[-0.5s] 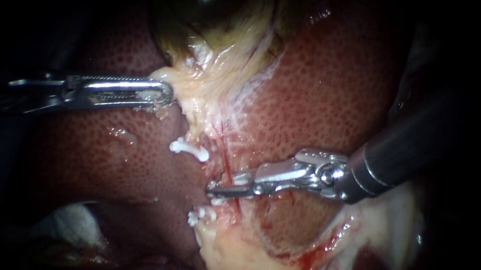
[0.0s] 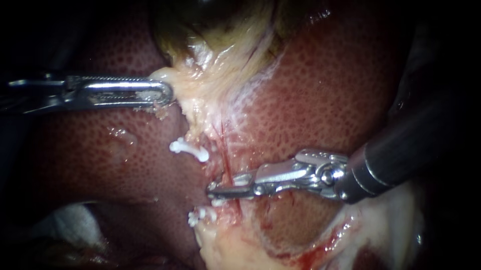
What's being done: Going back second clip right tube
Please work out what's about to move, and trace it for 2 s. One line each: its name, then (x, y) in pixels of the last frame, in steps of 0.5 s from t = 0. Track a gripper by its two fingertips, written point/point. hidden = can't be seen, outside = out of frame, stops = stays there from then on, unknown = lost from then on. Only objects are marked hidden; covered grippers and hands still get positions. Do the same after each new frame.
white surgical clip: (229, 184) (228, 183) (229, 183) (230, 183) (239, 183)
left gripper: (173, 93)/(170, 89) (173, 94)/(170, 89) (174, 95)/(171, 90) (175, 96)/(172, 92) (215, 115)/(212, 110)
right gripper: (210, 184)/(207, 194) (212, 177)/(212, 200) (251, 156)/(251, 187) (290, 134)/(290, 174) (290, 135)/(291, 175)

